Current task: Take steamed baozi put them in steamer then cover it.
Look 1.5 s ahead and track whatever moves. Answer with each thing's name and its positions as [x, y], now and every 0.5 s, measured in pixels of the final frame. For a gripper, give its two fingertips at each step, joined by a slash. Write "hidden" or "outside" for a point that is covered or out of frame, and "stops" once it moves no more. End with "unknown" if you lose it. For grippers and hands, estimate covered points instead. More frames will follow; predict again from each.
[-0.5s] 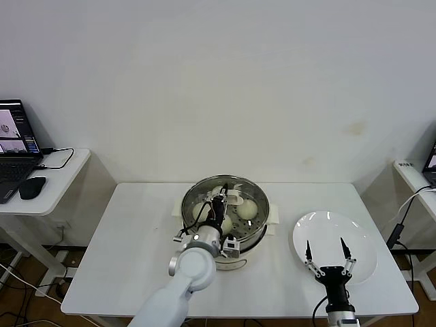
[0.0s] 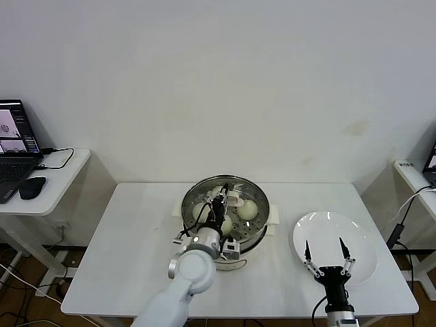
robot's left gripper: [230, 171]/[230, 174] [221, 167]/[224, 182] [195, 182]/[213, 204] [131, 207]/[165, 215]
robot's right gripper: [342, 229]/[310, 231] [342, 229]/[309, 232] [340, 228]/[308, 232] [338, 235]/[307, 240]

